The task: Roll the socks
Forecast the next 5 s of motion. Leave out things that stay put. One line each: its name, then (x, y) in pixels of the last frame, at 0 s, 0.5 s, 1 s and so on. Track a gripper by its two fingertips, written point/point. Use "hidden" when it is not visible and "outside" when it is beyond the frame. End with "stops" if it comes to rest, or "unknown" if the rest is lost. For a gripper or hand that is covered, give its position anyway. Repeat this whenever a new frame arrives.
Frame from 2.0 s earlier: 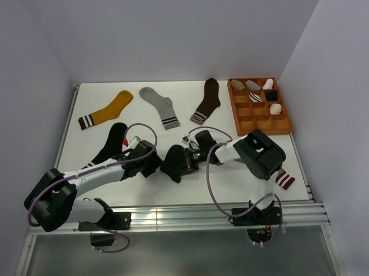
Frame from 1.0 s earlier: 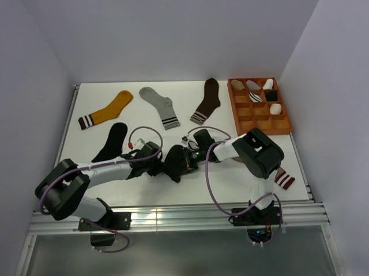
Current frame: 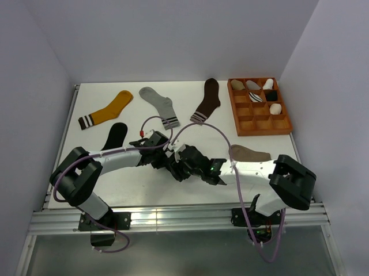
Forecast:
plain black sock: (179, 161) (179, 161) (179, 161) (175, 163) (171, 162) stops
robot's left gripper: (167, 165)/(169, 163) (167, 165)/(169, 164) (166, 165)/(169, 163) (154, 166)/(165, 158) (150, 169)/(161, 161) (155, 170)/(164, 162) (162, 167)/(163, 165) (164, 165)/(166, 164) (164, 165)/(166, 164) (164, 165)/(166, 164) (156, 168)/(166, 161)
robot's right gripper: (172, 172)/(179, 165) (173, 176)/(178, 170) (173, 174)/(177, 170) (171, 176)/(172, 175) (171, 174)/(171, 174) (171, 175)/(171, 175) (172, 173)/(173, 173) (174, 169)/(180, 163) (171, 176)/(177, 169) (171, 176)/(176, 170) (171, 173)/(171, 173)

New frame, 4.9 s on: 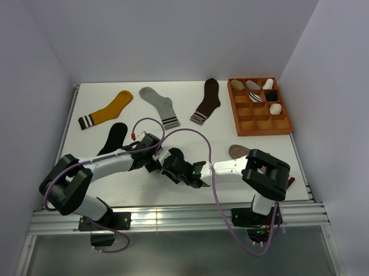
plain black sock: (173, 162) (167, 164) (165, 164) (166, 166) (167, 166) (170, 165) stops
robot's left gripper: (159, 167)/(167, 161) (145, 168)/(156, 158) (146, 173)/(156, 164) (152, 170)/(158, 163) (156, 166)/(156, 166) (160, 164)/(161, 164) (161, 164)/(162, 164) (161, 164)/(162, 164) (161, 164)/(162, 164) (149, 167)/(160, 158) (151, 171)/(162, 162)
robot's right gripper: (172, 173)/(172, 173) (168, 174)/(168, 174) (167, 174)/(167, 174) (167, 176)/(167, 176) (167, 175)/(168, 175) (172, 169)/(180, 164) (165, 173)/(172, 165) (168, 176)/(173, 170) (171, 173)/(171, 173) stops

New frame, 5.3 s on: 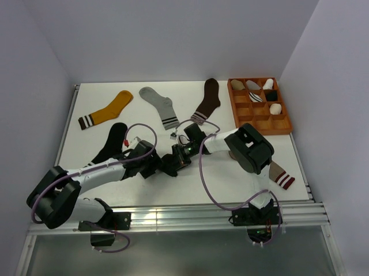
robot's left gripper: (155, 171)/(164, 163) (162, 166)/(164, 165) (164, 166)/(166, 164) (164, 166)/(167, 164) (164, 166)/(167, 164) (165, 166)/(167, 164) (165, 166)/(167, 164) (164, 166)/(167, 164) (164, 165)/(166, 164) (156, 167)/(165, 161) (147, 173)/(160, 163)
robot's right gripper: (169, 173)/(170, 173) (170, 172)/(170, 172) (175, 167)/(181, 164) (171, 170)/(176, 165) (171, 172)/(176, 166) (171, 171)/(177, 166) (171, 171)/(176, 167) (170, 173)/(174, 168) (171, 173)/(174, 169) (169, 171)/(169, 171) (170, 171)/(170, 171)

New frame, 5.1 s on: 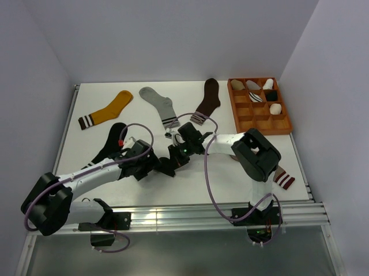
robot's left gripper: (147, 173)/(160, 163) (146, 175)/(156, 165) (152, 171)/(160, 163) (158, 167)/(162, 164) (163, 165)/(166, 162) (163, 165)/(166, 162) (163, 165)/(166, 163) (162, 164)/(165, 162) (152, 167)/(164, 158) (143, 170)/(156, 159) (146, 168)/(157, 158)
robot's right gripper: (170, 171)/(170, 171) (168, 172)/(168, 172) (168, 172)/(168, 172) (169, 171)/(169, 171) (174, 165)/(178, 163) (168, 169)/(172, 166) (169, 171)/(174, 166) (171, 169)/(171, 169) (171, 169)/(171, 169) stops

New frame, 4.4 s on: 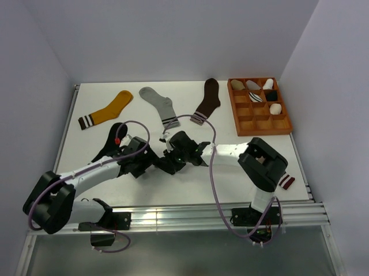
robot's left gripper: (144, 170)/(157, 159) (144, 168)/(155, 157) (153, 170)/(164, 161) (161, 166)/(166, 162) (163, 165)/(167, 162) (164, 165)/(168, 163) (165, 166)/(169, 163) (165, 166)/(170, 163) (165, 166)/(170, 163) (164, 164)/(168, 162) (139, 142)/(150, 134)
robot's right gripper: (169, 169)/(169, 169) (169, 171)/(169, 171) (171, 171)/(171, 172) (171, 171)/(171, 172) (172, 169)/(174, 170) (177, 164)/(184, 161) (170, 173)/(177, 165) (167, 175)/(175, 167) (169, 173)/(175, 166) (170, 171)/(173, 168) (173, 173)/(176, 170)

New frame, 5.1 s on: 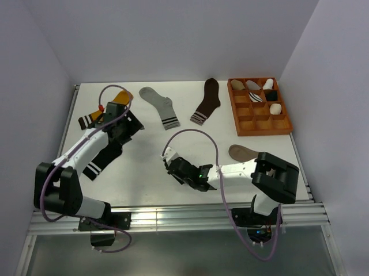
robot's left gripper: (131, 138)/(143, 128) (96, 135)/(112, 122) (88, 147)/(106, 135) stops
robot's right gripper: (177, 172)/(179, 169) (207, 132)/(211, 132) (248, 110)/(251, 111) (245, 95)/(248, 97) (240, 100)/(243, 101) (253, 103)/(256, 105) (264, 109)/(267, 111) (264, 111)/(267, 113) (259, 109)/(262, 111) (254, 110)/(257, 112) (254, 112)/(257, 114)

